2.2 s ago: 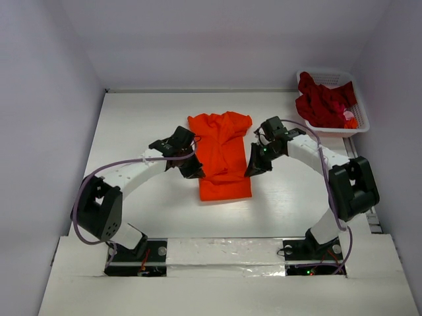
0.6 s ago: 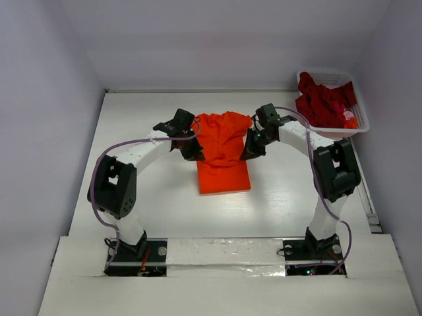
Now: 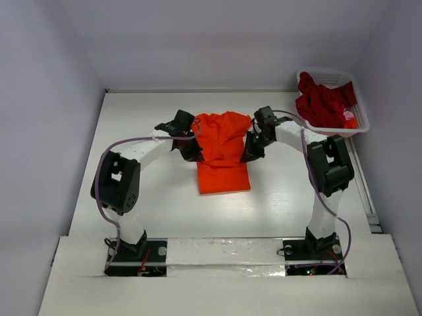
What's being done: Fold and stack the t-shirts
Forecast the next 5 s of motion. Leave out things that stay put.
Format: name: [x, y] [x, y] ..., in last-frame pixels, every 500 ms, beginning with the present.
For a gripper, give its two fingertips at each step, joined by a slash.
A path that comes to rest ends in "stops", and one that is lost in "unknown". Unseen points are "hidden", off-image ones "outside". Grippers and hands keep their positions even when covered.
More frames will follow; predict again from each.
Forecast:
orange t-shirt: [222, 151] [221, 149] [221, 149] [221, 149] [221, 149] [221, 149] [221, 149] [221, 151] [223, 158] [227, 171] [229, 176]
robot's left gripper: [202, 160]/[203, 159] [197, 160]/[203, 156] [197, 155]/[204, 151] [197, 166]/[198, 165] [204, 162]/[205, 162] [208, 156]/[209, 155] [190, 140]/[191, 139] [201, 169]/[202, 168] [199, 164]/[200, 164] [195, 169]/[196, 168] [186, 157]/[193, 152]
robot's right gripper: [241, 162]/[241, 162] [237, 151]/[238, 151] [237, 146]/[247, 150] [242, 148]/[242, 148] [242, 152]/[242, 152] [243, 154]/[243, 154] [241, 159]/[241, 159] [238, 172]/[238, 172] [237, 193]/[237, 193] [241, 212]/[241, 212] [232, 181]/[242, 180]

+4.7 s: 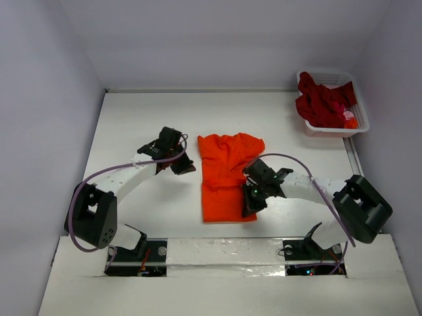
robot's left gripper: [194, 169]/[195, 169] [176, 145]/[185, 138] [182, 145]/[190, 139] [183, 147]/[190, 141] [185, 144]/[192, 138] [192, 142]/[198, 135] [194, 142]/[199, 135] [194, 142]/[199, 135] [194, 144]/[199, 137] [197, 142]/[201, 135] [198, 143]/[201, 137]
robot's right gripper: [242, 216]/[242, 216] [245, 139]/[257, 142] [256, 133]/[266, 139] [261, 132]/[269, 139] [260, 138]/[268, 145] [262, 139]/[269, 146] [259, 141]/[266, 149] [258, 140]/[263, 146] [260, 144]/[261, 145] stops

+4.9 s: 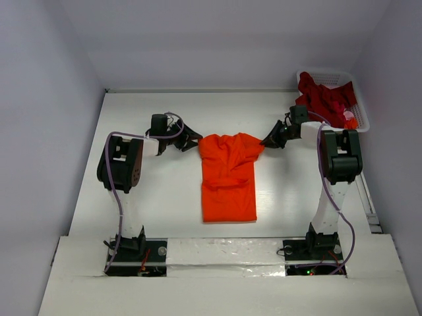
orange t-shirt: [229, 176] [229, 176] [229, 176] [228, 173] [228, 170] [228, 169] [227, 168] [226, 169] [226, 169] [226, 172] [226, 175]
robot's left gripper: [198, 143]/[201, 137] [199, 144]/[201, 141] [200, 142]/[201, 141] [201, 135]/[202, 134] [202, 130]/[203, 129] [201, 134]/[201, 133] [199, 134]/[200, 133] [198, 136]/[199, 135] [198, 134]/[198, 134] [196, 137]/[197, 136] [194, 146]/[195, 145]
robot's right gripper: [260, 144]/[261, 145] [260, 144]/[261, 145] [261, 144]/[261, 144] [260, 140]/[260, 140] [259, 135]/[259, 135] [257, 132]/[257, 132] [254, 139]/[254, 139] [256, 142]/[256, 142] [257, 144]/[257, 144] [259, 148]/[259, 148] [259, 154]/[259, 154]

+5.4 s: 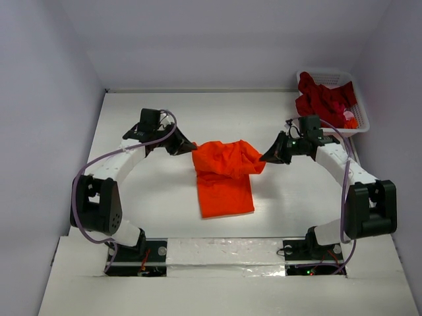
orange t-shirt: [226, 177] [226, 181] [227, 186] [227, 191] [226, 194] [227, 197] [227, 197] [227, 197] [228, 197] stops
robot's left gripper: [195, 148]/[196, 148] [194, 155]/[195, 155] [192, 170]/[193, 169] [188, 189]/[195, 185] [187, 204]/[198, 199] [186, 211]/[196, 207] [203, 178]/[206, 177] [208, 175]/[210, 174] [215, 182]/[216, 182] [219, 185]/[220, 185] [223, 181]/[224, 180]
robot's right gripper: [260, 160]/[260, 160] [261, 163]/[261, 163] [262, 172]/[262, 172] [263, 183]/[263, 183] [261, 198]/[261, 198] [259, 209]/[271, 211] [253, 186]/[253, 186] [241, 178]/[241, 178] [235, 187]/[235, 187] [244, 204]/[244, 204] [245, 190]/[245, 190]

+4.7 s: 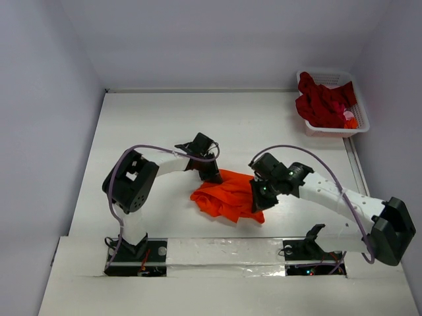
robot's left gripper: [222, 182]/[223, 182] [222, 181]/[224, 181] [225, 174]/[226, 174] [228, 170]/[229, 169] [218, 157]/[219, 156] [205, 156]/[206, 156] [203, 176]/[204, 176] [208, 178]/[209, 177] [210, 183]/[212, 182] [212, 195]/[214, 195] [207, 205]/[208, 205]
robot's right gripper: [252, 211]/[252, 211] [235, 185]/[235, 185] [244, 206]/[244, 206] [246, 217]/[246, 217] [246, 219]/[246, 219] [238, 194]/[238, 194] [239, 174]/[239, 174] [232, 167]/[232, 167] [232, 177]/[232, 177] [230, 180]/[230, 180] [228, 182]/[228, 182]

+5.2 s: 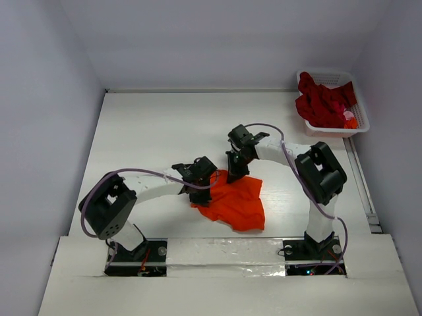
orange t-shirt: [231, 200] [230, 197] [226, 198] [225, 199] stops
robot's left gripper: [207, 206]/[208, 206] [205, 208]/[206, 208] [201, 211]/[202, 211] [199, 209]/[200, 209] [201, 183]/[202, 183] [198, 181]/[200, 181] [203, 178]/[204, 178] [206, 176]/[207, 176] [205, 167]/[206, 166] [194, 158]/[195, 157] [178, 162]/[180, 162]
robot's right gripper: [227, 183]/[227, 183] [222, 177]/[222, 177] [229, 160]/[229, 160] [234, 156]/[234, 156] [228, 169]/[228, 169] [235, 181]/[235, 181] [235, 189]/[235, 189] [239, 203]/[239, 203] [238, 207]/[238, 207] [238, 207]/[238, 207] [228, 179]/[228, 179]

